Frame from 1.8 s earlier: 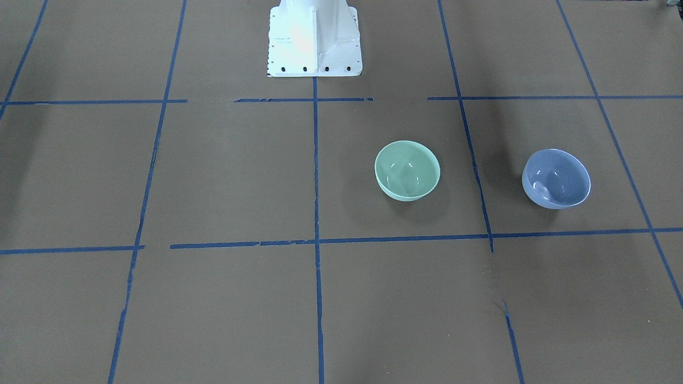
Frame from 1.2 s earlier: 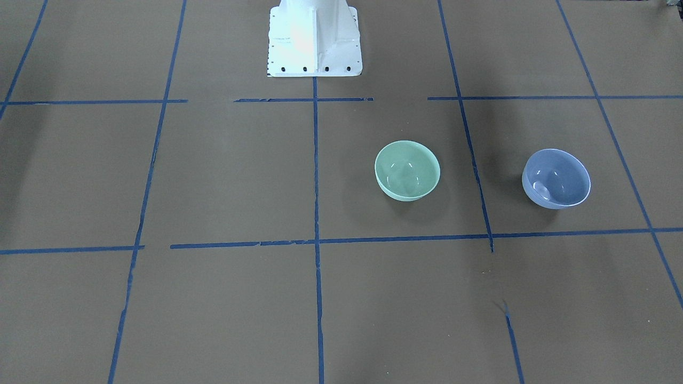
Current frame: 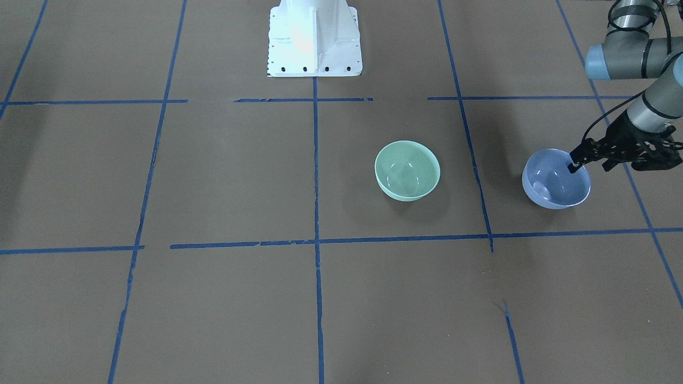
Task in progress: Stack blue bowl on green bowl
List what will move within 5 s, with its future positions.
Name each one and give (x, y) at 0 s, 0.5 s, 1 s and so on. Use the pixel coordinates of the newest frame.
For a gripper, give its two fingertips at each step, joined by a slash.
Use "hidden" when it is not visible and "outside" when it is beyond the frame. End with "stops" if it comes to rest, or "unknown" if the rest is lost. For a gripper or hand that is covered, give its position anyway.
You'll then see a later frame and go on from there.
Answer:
blue bowl: (556, 179) (558, 173) (560, 168) (595, 144) (639, 115) (579, 109) (501, 107) (458, 121) (436, 143) (419, 158) (412, 164)
robot's left gripper: (602, 168)/(570, 169) (586, 172)/(563, 172) (580, 169)/(579, 169) (627, 147)/(625, 147) outside (627, 92)/(625, 93) (525, 96)/(523, 96) (471, 128)/(469, 128) (453, 150)/(451, 150) (446, 153)/(444, 153) (443, 152)/(439, 153)

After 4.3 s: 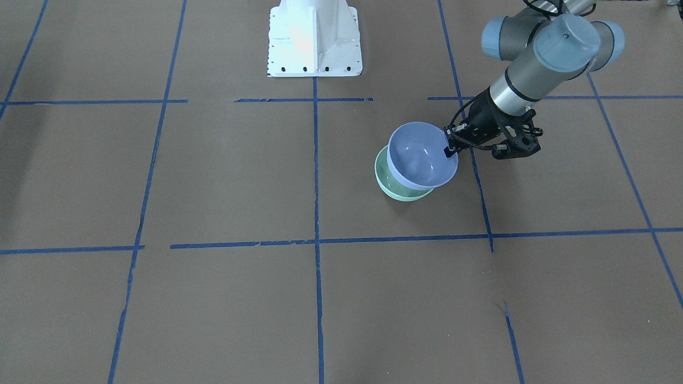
blue bowl: (423, 156) (415, 162) (409, 166) stops
robot's left gripper: (449, 153)/(447, 153) (443, 152)/(441, 152) (449, 152)/(433, 152) (474, 152)/(440, 148) (589, 164)/(548, 155) outside/(644, 154) outside outside outside stops

